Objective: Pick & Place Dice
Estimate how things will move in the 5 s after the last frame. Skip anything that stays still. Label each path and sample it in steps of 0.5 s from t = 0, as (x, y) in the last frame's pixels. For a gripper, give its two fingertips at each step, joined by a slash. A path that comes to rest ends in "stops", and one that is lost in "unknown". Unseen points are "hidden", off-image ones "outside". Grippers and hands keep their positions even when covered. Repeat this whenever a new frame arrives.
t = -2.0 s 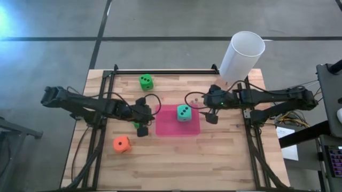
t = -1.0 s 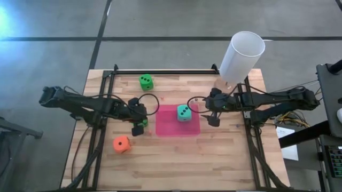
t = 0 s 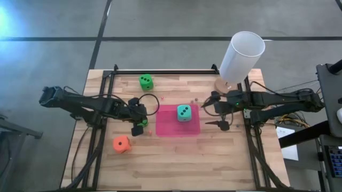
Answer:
robot's left gripper: (147, 118)/(147, 119) (148, 118)/(148, 119) (148, 118)/(148, 119) (148, 118)/(148, 119) (147, 119)/(147, 119) (143, 117)/(144, 121) (139, 112)/(143, 125) stops

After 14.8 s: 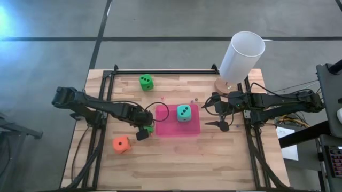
green die: (146, 125) (153, 119) (159, 115) (167, 114) (170, 113) (170, 113) stops
robot's left gripper: (144, 121)/(147, 132) (148, 114)/(150, 125) (159, 107)/(161, 120) (167, 108)/(167, 122) (168, 107)/(169, 120) (168, 107)/(169, 119) (169, 105)/(170, 118) stops

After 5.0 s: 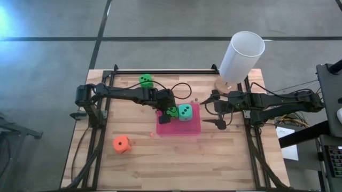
robot's right gripper: (202, 120)/(200, 105) (197, 120)/(195, 104) (196, 120)/(195, 105) (197, 121)/(195, 106) (197, 121)/(195, 110) (196, 117)/(196, 114) (185, 110)/(185, 110) (178, 110)/(178, 110) (173, 110)/(173, 110) stops

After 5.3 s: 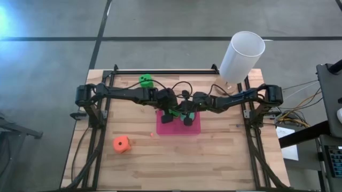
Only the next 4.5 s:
robot's left gripper: (173, 103)/(175, 116) (174, 102)/(176, 115) (174, 102)/(176, 115) (167, 100)/(169, 114) (154, 103)/(156, 117) (145, 114)/(145, 128) (139, 130)/(138, 144) (127, 137)/(129, 151) (123, 137)/(125, 151) (121, 138)/(123, 152)
robot's right gripper: (172, 110)/(172, 110) (172, 110)/(172, 110) (174, 111)/(174, 111) (178, 110)/(178, 110) (187, 110)/(187, 110) (192, 109)/(192, 109) stops

